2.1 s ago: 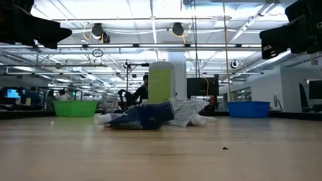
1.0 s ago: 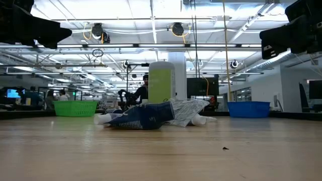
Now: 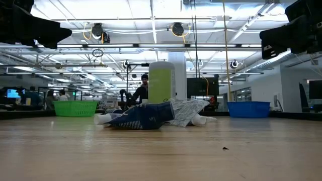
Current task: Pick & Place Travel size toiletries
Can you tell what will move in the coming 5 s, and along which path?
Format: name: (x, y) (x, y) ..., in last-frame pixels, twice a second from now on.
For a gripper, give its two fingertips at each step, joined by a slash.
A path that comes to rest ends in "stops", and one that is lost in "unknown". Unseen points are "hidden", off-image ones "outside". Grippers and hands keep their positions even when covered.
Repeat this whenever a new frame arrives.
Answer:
robot's right gripper: (260, 42)/(260, 42) (260, 42)/(260, 42) (260, 42)/(260, 42) (260, 42)/(260, 42) (260, 42)/(260, 42) (260, 42)/(260, 42) (259, 36)/(259, 36) (259, 12)/(259, 12) (251, 20)/(249, 23) (211, 26)/(210, 38) (188, 76)/(194, 83)

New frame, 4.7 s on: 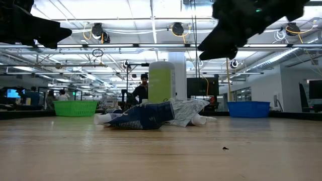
plastic-wrapped dark round item: (186, 111) (186, 111) (186, 111) (185, 111) (182, 111) (181, 111) (194, 89) (230, 57) (319, 18) hidden hidden
robot's right gripper: (194, 49)/(197, 57) (189, 82)/(195, 89) (190, 82)/(196, 91) (194, 87)/(200, 95) (182, 93)/(188, 103) (183, 96)/(186, 101) (185, 80)/(185, 80) (246, 29)/(246, 30) outside outside outside

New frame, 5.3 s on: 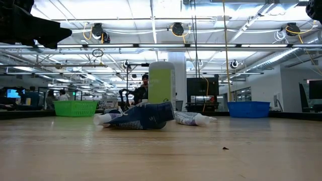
wrapped tan pad with black loop: (202, 119) (202, 119) (202, 119) (202, 119) (202, 119) (202, 119) (202, 119) (201, 119) (202, 103) (204, 84) (206, 64)
robot's right gripper: outside outside outside (191, 33)/(191, 37) (196, 79)/(197, 80) (202, 99)/(198, 98) (198, 119)/(194, 115) (196, 117)/(196, 115) (189, 106)/(189, 106) (197, 61)/(197, 61) (206, 49)/(206, 49)

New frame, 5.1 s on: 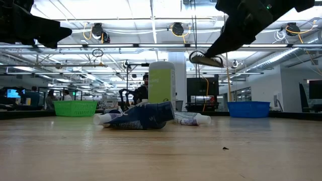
wrapped tan pad with black loop: (206, 60) (199, 57) (189, 50) (202, 39) (233, 13) (279, 4) hidden hidden hidden hidden hidden
robot's right gripper: (206, 51)/(206, 51) (198, 47)/(198, 47) (190, 41)/(190, 41) (200, 22)/(200, 22) outside outside outside stops

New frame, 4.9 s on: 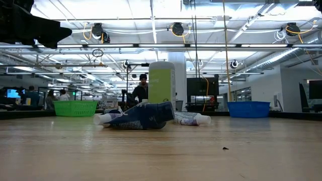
robot's right gripper: outside outside outside (215, 5)/(213, 12) (199, 42)/(200, 46) (177, 50)/(180, 57) (156, 77)/(161, 80) (157, 103)/(161, 103) (157, 110)/(162, 110) (159, 111)/(162, 111) (160, 111)/(161, 111)

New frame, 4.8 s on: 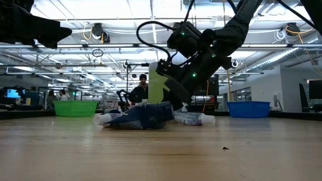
plastic-wrapped pale round soap: hidden hidden hidden hidden hidden hidden (152, 99) (159, 93) (167, 85) (175, 78) (185, 64)
robot's right gripper: (160, 111)/(161, 111) (160, 111)/(160, 111) (159, 110)/(159, 110) (159, 109)/(159, 109) (160, 105)/(160, 105) (163, 101)/(163, 101) (163, 90)/(163, 90) (166, 77)/(166, 77) (172, 66)/(172, 66) (184, 66)/(184, 66) (192, 53)/(192, 53)

